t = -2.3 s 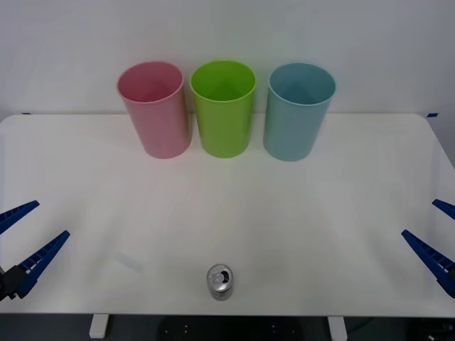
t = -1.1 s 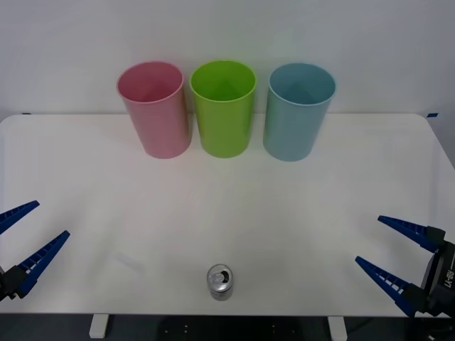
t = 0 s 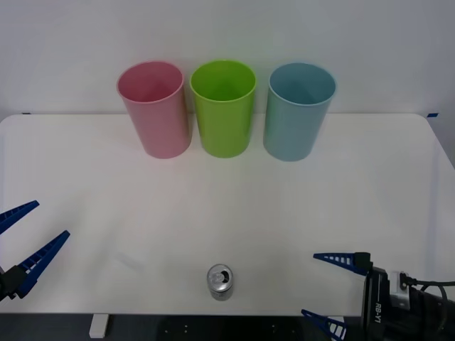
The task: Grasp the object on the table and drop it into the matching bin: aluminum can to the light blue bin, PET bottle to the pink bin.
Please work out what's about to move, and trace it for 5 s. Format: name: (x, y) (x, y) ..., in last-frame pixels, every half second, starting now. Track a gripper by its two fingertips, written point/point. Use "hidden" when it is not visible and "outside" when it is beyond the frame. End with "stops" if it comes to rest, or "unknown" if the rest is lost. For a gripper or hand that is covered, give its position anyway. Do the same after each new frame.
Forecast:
black aluminum soda can: (220, 282) (220, 282) (220, 282) (220, 282) (220, 282) (221, 281) (221, 279) (224, 275) (250, 244) (288, 209) (327, 171)
robot's right gripper: (302, 310)/(313, 259) (263, 310)/(278, 261) (240, 312)/(257, 264) (221, 309)/(240, 261) (206, 301)/(228, 256) (200, 301)/(223, 256) (208, 284)/(216, 268) (212, 275)/(214, 271) (237, 243)/(239, 240) (266, 203)/(269, 200) (311, 166)/(313, 165)

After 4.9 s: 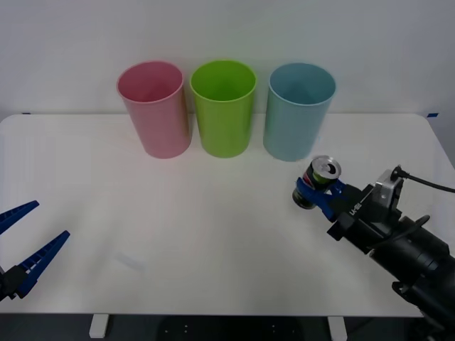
black aluminum soda can: (316, 182) (356, 140) (374, 103) (367, 79) (343, 65) (319, 50) (304, 65) hidden hidden hidden hidden
robot's right gripper: (300, 176)/(303, 174) (339, 134)/(342, 133) (360, 95)/(363, 93) (361, 66)/(363, 65) (334, 48)/(336, 47) (304, 43)/(306, 42) (294, 42)/(307, 38) (285, 46)/(315, 32) (286, 78)/(315, 57) (298, 146)/(321, 114) (323, 212)/(343, 169)

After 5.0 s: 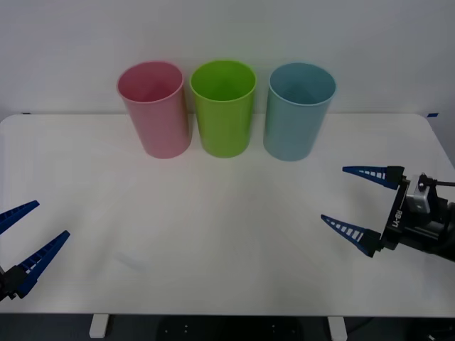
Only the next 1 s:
robot's right gripper: (323, 212)/(343, 169) (340, 249)/(356, 202) (342, 263)/(355, 218)

